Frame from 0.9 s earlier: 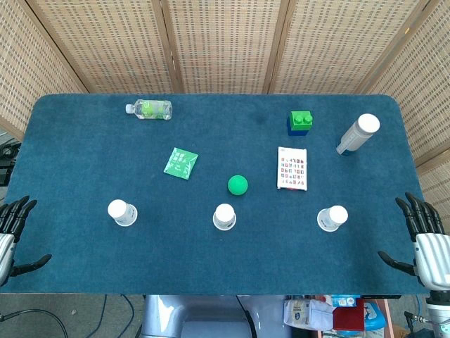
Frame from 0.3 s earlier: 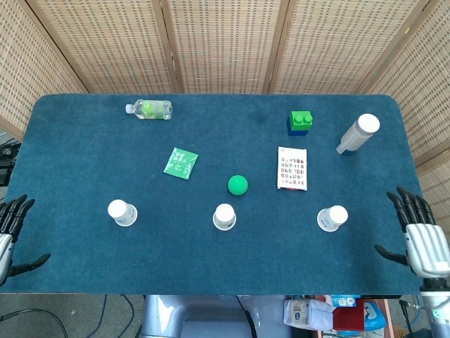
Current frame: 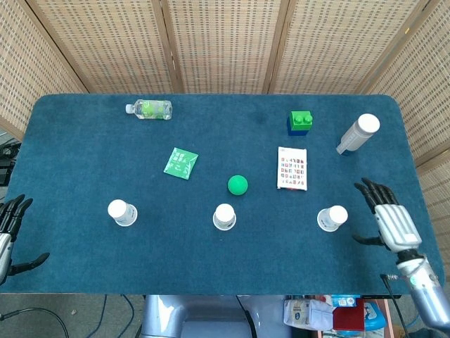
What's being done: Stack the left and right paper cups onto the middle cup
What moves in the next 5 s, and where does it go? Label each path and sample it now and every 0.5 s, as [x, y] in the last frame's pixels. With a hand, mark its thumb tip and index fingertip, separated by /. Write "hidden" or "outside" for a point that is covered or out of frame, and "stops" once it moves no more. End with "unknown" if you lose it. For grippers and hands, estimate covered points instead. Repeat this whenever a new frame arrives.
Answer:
white paper cup: [332, 218] [332, 218] [332, 219] [328, 215] [287, 203] [246, 207] [231, 211] [225, 213] stops
left robot hand: [49, 254]/[32, 199] [47, 251]/[30, 196] [49, 249]/[32, 196] [50, 250]/[33, 196] [49, 249]/[33, 195] [47, 248]/[31, 194] [47, 248]/[31, 194] [47, 248]/[32, 194] [49, 249]/[33, 195] [62, 240]/[53, 187] [100, 232]/[105, 182]
right robot hand: [352, 236]/[354, 184] [335, 233]/[332, 193] [335, 228]/[334, 204] [332, 224]/[332, 200] [293, 213]/[289, 187] [251, 217]/[243, 189] [235, 220]/[226, 193] [231, 225]/[218, 192] [238, 225]/[219, 176] [296, 224]/[283, 176] [341, 249]/[339, 202]

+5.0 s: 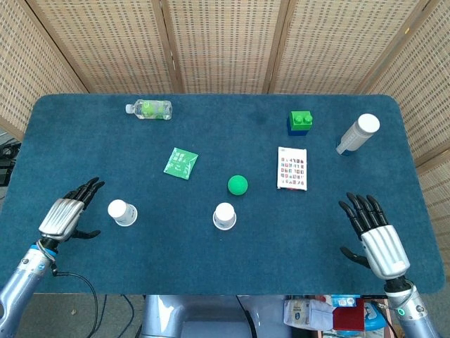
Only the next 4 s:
white paper cup: [123, 213] [124, 210] [126, 207] [143, 201] [189, 203] [216, 209] [223, 211] stops
left robot hand: [100, 232]/[105, 182] [113, 223]/[118, 190] [122, 216]/[127, 193] [136, 210]/[144, 187] [182, 211]/[195, 189] [209, 216]/[225, 194] [215, 218]/[234, 194] [209, 217]/[233, 181] [181, 205]/[196, 159]

